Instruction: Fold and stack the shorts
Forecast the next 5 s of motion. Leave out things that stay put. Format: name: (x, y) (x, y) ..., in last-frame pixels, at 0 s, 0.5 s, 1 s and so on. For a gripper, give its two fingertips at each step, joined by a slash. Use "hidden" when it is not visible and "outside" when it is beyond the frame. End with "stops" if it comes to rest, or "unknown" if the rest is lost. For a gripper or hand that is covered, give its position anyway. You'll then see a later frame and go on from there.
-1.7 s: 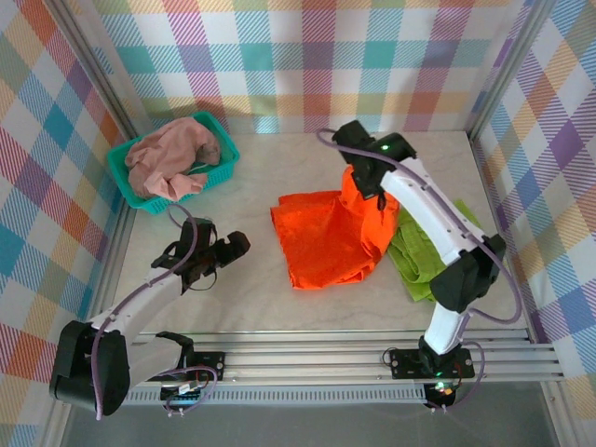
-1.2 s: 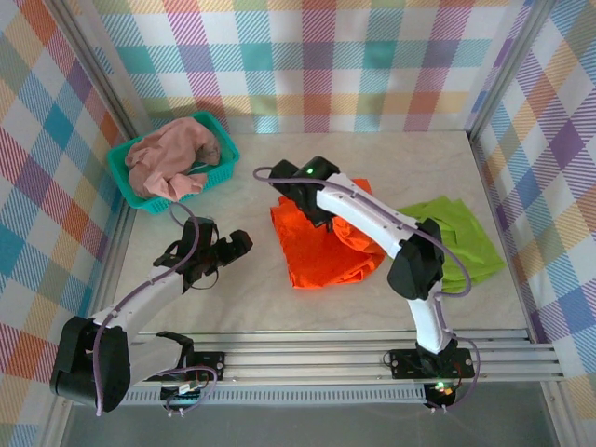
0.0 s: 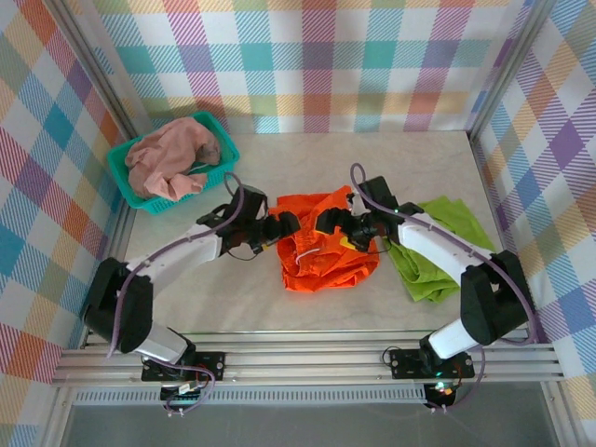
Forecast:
robot's left gripper: (275, 241)/(297, 229) (288, 244)/(307, 234) (296, 230)/(299, 228) (295, 209)/(296, 208) (272, 219)/(294, 216) (278, 208)/(302, 199) (289, 248)/(313, 239) (281, 254)/(306, 245) (292, 215)/(318, 206) (288, 250)/(313, 240) (288, 249)/(313, 240)
robot's right gripper: (317, 229)/(340, 241) (327, 235)/(349, 249) (330, 242)/(352, 256) (333, 249)/(354, 264) (333, 244)/(354, 258) (324, 180)/(345, 196) (313, 176)/(330, 195) (316, 178)/(332, 196) (340, 196)/(364, 206) (348, 225)/(371, 234) (344, 229)/(363, 238)

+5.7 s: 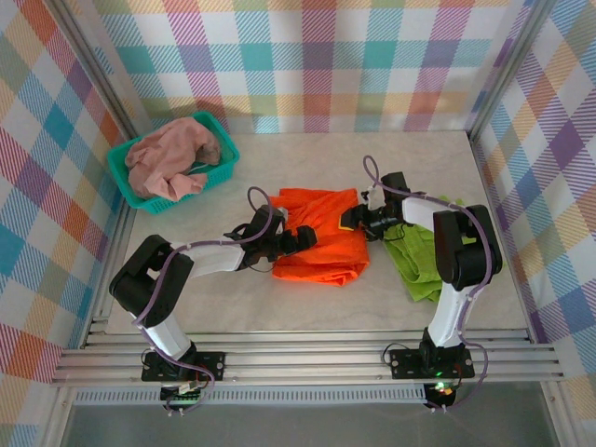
orange shorts: (319, 237) (319, 237) (353, 225) (388, 222) (407, 226) (426, 230) (428, 235) (436, 238) stops
robot's left gripper: (288, 249)/(313, 239) (286, 247)/(311, 238) (274, 234)/(299, 224) (271, 236)/(298, 227) (271, 236)/(297, 227) (271, 237)/(297, 228) (271, 238)/(298, 229) (261, 232)/(288, 222) (246, 224)/(276, 215) (157, 153)/(187, 131) (164, 167)/(189, 154)
robot's right gripper: (339, 227)/(350, 234) (343, 233)/(344, 233) (368, 211)/(369, 211) (385, 205)/(386, 205) (408, 203)/(410, 203) (440, 205)/(442, 204) (457, 208)/(469, 203) (432, 204)/(470, 208) (391, 241)/(414, 259) (392, 225)/(412, 242) (392, 223)/(410, 239)

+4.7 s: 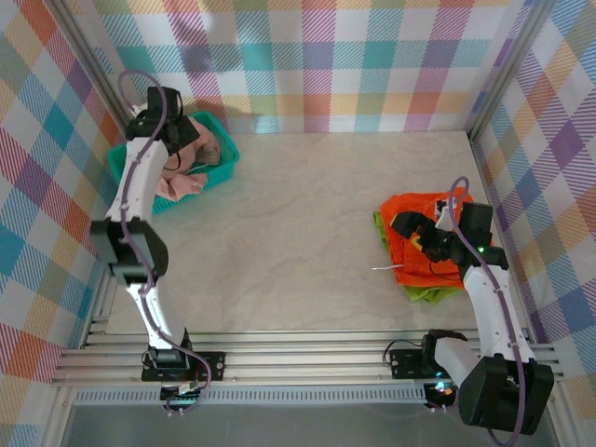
pink shorts: (171, 158) (173, 157) (177, 142) (201, 133) (268, 220) (269, 227) (271, 234) (271, 234) (272, 231) (273, 218) (266, 215)
robot's left gripper: (153, 153)/(182, 134) (176, 175)/(189, 169) (170, 123)/(170, 123) (188, 68)/(189, 67) (241, 150)/(267, 144) (232, 237)/(262, 233) (248, 302)/(269, 289) (260, 307)/(275, 296) (271, 300)/(271, 300) (230, 223)/(230, 223) (200, 187)/(200, 187)
robot's right gripper: (392, 223)/(412, 239) (391, 223)/(410, 239) (389, 222)/(408, 236) (388, 219)/(407, 231) (380, 222)/(400, 232) (348, 229)/(373, 241) (350, 218)/(374, 233) (353, 220)/(377, 234) (353, 221)/(378, 235) (345, 225)/(367, 242) (305, 237)/(322, 249)

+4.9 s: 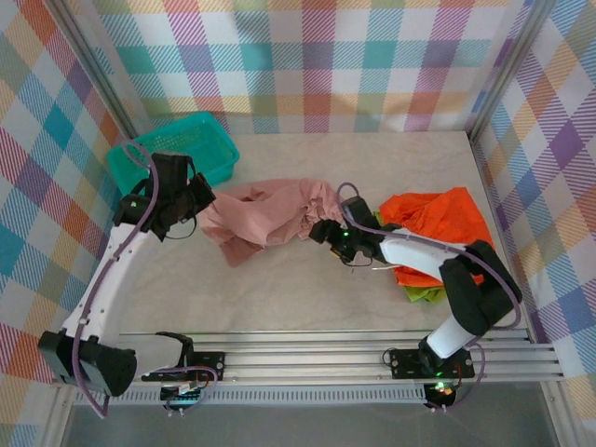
pink shorts: (266, 215) (263, 213) (261, 211) (259, 209) (254, 200) (255, 178) (260, 161) (212, 173) (249, 210) (273, 214) (275, 219)
robot's left gripper: (205, 193)/(205, 193) (192, 154)/(192, 154) (192, 149)/(192, 149) (191, 161)/(191, 161) (178, 151)/(178, 151) (146, 104)/(146, 103) (110, 79)/(110, 79) (42, 55)/(43, 54) (167, 91)/(167, 91) (194, 111)/(194, 111) (189, 142)/(189, 142)
robot's right gripper: (313, 236)/(330, 248) (291, 221)/(308, 226) (297, 238)/(313, 233) (303, 233)/(310, 231) (324, 207)/(324, 207) (361, 140)/(362, 140) (393, 118)/(394, 118) (359, 139)/(360, 139) (355, 177)/(356, 177) (363, 169)/(363, 169) (366, 173)/(366, 173)

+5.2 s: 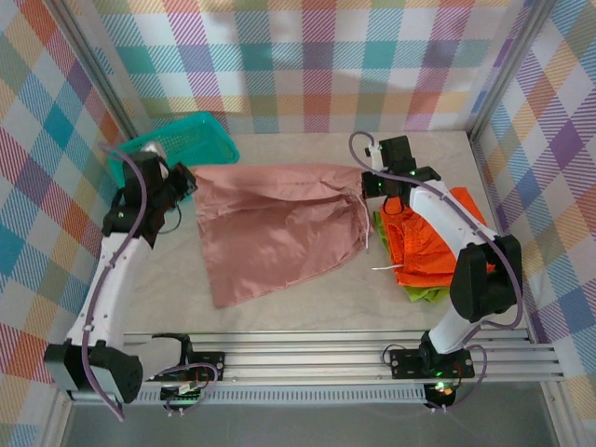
pink shorts: (275, 226) (277, 243) (278, 250) (278, 250) (280, 255) (282, 260) stops
robot's left gripper: (187, 174)/(187, 174) (194, 243)/(194, 243) (188, 283)/(202, 266) (205, 245)/(225, 221) (217, 284)/(238, 261) (191, 223)/(215, 200) (220, 228)/(242, 207) (221, 219)/(240, 198) (200, 222)/(220, 201) (195, 199)/(216, 177) (240, 265)/(265, 248)
robot's right gripper: (368, 182)/(369, 182) (368, 212)/(372, 211) (363, 243)/(377, 243) (331, 206)/(354, 210) (328, 251)/(350, 263) (318, 258)/(342, 264) (308, 257)/(332, 263) (310, 267)/(334, 276) (312, 270)/(335, 278) (315, 263)/(339, 269) (344, 243)/(372, 249)

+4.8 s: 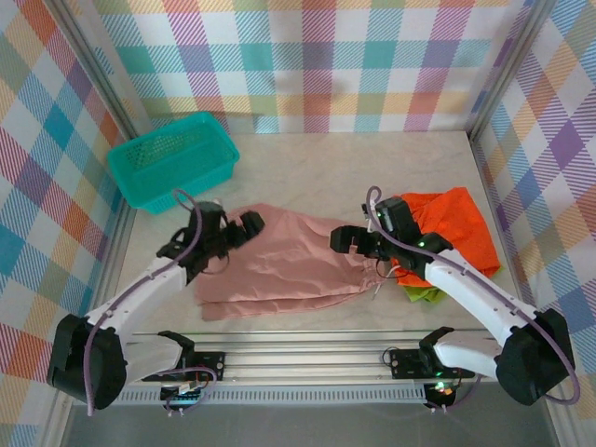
pink shorts: (280, 262) (280, 262) (270, 257) (260, 253) (259, 253) (258, 253) (267, 253) (304, 245) (331, 240) (325, 240) (316, 237)
robot's left gripper: (235, 238)/(258, 221) (226, 277)/(253, 261) (205, 264)/(232, 248) (205, 264)/(232, 247) (206, 261)/(233, 245) (206, 261)/(233, 245) (206, 264)/(233, 247) (208, 252)/(234, 236) (235, 255)/(257, 244) (265, 263)/(270, 261) (276, 262)/(278, 261)
robot's right gripper: (333, 240)/(360, 243) (345, 247)/(373, 254) (343, 255)/(371, 261) (337, 257)/(360, 263) (338, 258)/(356, 264) (333, 263)/(345, 267) (347, 253)/(349, 253) (373, 220)/(376, 219) (390, 200)/(393, 198) (373, 191)/(376, 189) (329, 196)/(331, 195)

